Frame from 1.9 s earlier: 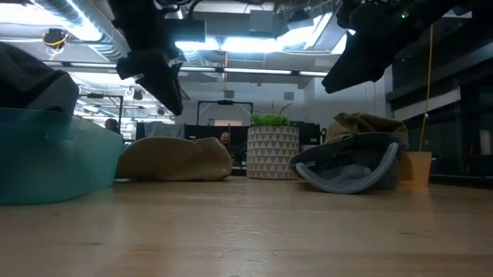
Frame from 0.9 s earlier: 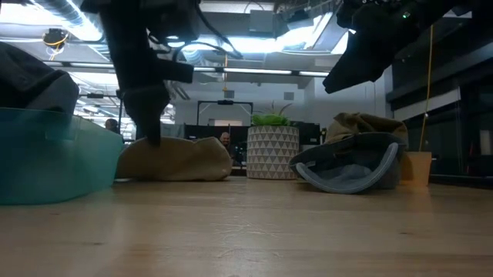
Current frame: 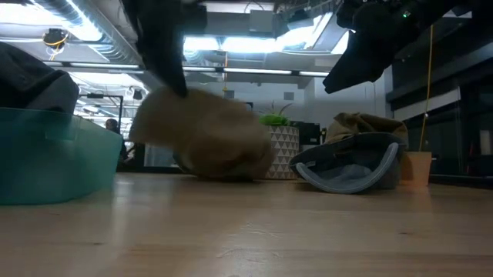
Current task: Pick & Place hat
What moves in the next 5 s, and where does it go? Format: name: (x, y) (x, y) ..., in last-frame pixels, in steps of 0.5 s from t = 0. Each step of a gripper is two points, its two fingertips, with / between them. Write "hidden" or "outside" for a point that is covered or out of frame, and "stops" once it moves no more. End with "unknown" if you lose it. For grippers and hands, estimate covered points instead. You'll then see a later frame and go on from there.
tan baseball cap: (205, 133) (241, 68) (244, 73) (255, 58) (266, 37) (254, 35) (249, 32) (255, 24) (259, 16) (257, 10) (259, 11)
gray baseball cap: (216, 150) (262, 118) (255, 138) (257, 142) stops
robot's left gripper: (184, 96)/(184, 96) (205, 8)/(205, 7) (207, 33)/(207, 32) (223, 19)/(223, 18) outside outside outside outside outside outside outside
robot's right gripper: (324, 87)/(326, 93) (324, 83)/(323, 90) (325, 71)/(318, 76) (307, 53)/(308, 61) (299, 28)/(299, 37) (300, 26)/(304, 33) (306, 28)/(310, 34) (298, 14)/(301, 22) (301, 31)/(307, 36) (291, 1)/(292, 11) outside

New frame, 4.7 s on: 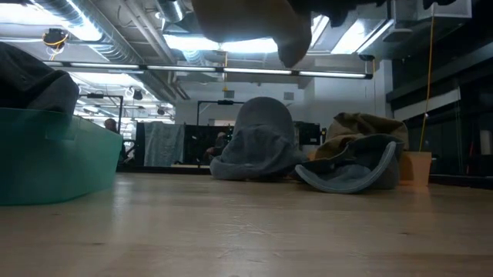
tan baseball cap: (256, 8) (262, 14) (259, 16) (255, 17) (253, 18) (253, 13) (253, 9) (253, 5) stops
robot's right gripper: outside/(290, 1) outside outside (312, 6)/(310, 15) (301, 17)/(304, 42) (300, 26)/(309, 47) outside/(297, 17) outside outside outside outside

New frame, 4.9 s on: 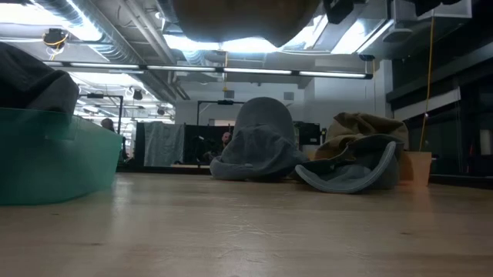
tan baseball cap: (246, 2) (281, 14) (362, 52) (364, 59) (334, 69) (311, 78) (306, 81) (302, 81) (243, 73) (236, 65) (229, 57)
robot's left gripper: outside outside outside (250, 6)/outside (273, 12)/(281, 6) (293, 11)/(303, 5) (297, 21)/(305, 17) (293, 24)/(294, 24) (243, 13)/(243, 11) outside outside
robot's right gripper: outside outside outside outside (303, 4)/(303, 5) (300, 3)/(300, 4) (291, 1)/(291, 2) (292, 2)/(292, 3) outside outside/(279, 3) outside/(257, 1)

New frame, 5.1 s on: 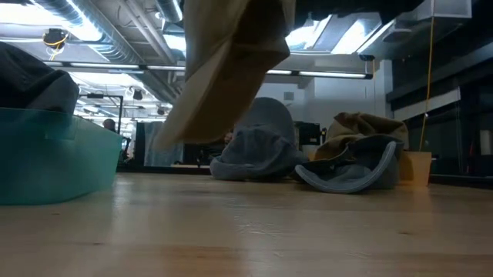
tan baseball cap: (228, 55) (227, 55) (222, 52) (230, 49) (237, 46) (297, 50) (308, 40) (322, 65) (337, 90) (348, 113) (348, 122)
robot's right gripper: outside/(254, 2) outside outside/(255, 2) outside outside outside (313, 0)/(313, 0) (334, 30)/(334, 30) (349, 59)/(350, 59) (355, 92)/(356, 92) (352, 102)/(352, 102)

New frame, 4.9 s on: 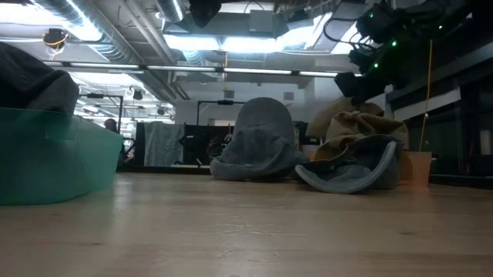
tan baseball cap: (346, 123) (356, 115) (364, 109) (367, 112) (366, 113) (367, 115) (367, 115) (367, 115) (366, 114) (361, 111) (357, 108)
robot's left gripper: outside outside outside outside (246, 2)/outside (246, 2)/outside (246, 2)/outside (247, 6)/outside outside (296, 27)/(301, 25) (332, 44)/(338, 44)
robot's right gripper: (353, 104)/(353, 104) (365, 97)/(366, 97) (374, 90)/(374, 90) (378, 99)/(379, 98) (378, 94)/(378, 94) (376, 97)/(384, 94) (397, 84)/(411, 88) (394, 96)/(407, 97) (398, 104)/(400, 104) (391, 89)/(391, 89) (376, 86)/(377, 86)

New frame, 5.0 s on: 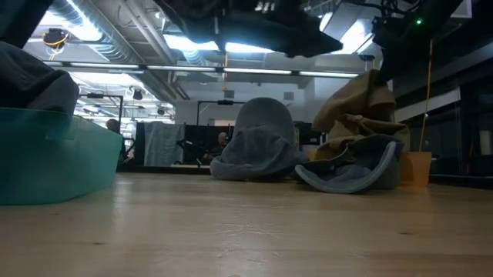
tan baseball cap: (357, 108) (351, 109) (350, 108) (367, 108) (367, 108) (368, 109) (370, 111) stops
robot's left gripper: (332, 44)/(338, 44) (358, 70)/(361, 71) (334, 101)/(335, 101) (314, 94)/(314, 94) (324, 76)/(325, 76) (314, 38)/(314, 38) outside outside outside stops
robot's right gripper: (376, 86)/(377, 86) (367, 81)/(367, 82) (366, 81)/(366, 81) (391, 95)/(391, 95) (386, 86)/(386, 86) (391, 85)/(391, 85) (383, 104)/(383, 104) (400, 102)/(400, 102) (398, 100)/(399, 96) (367, 62)/(377, 62) (367, 92)/(378, 88)

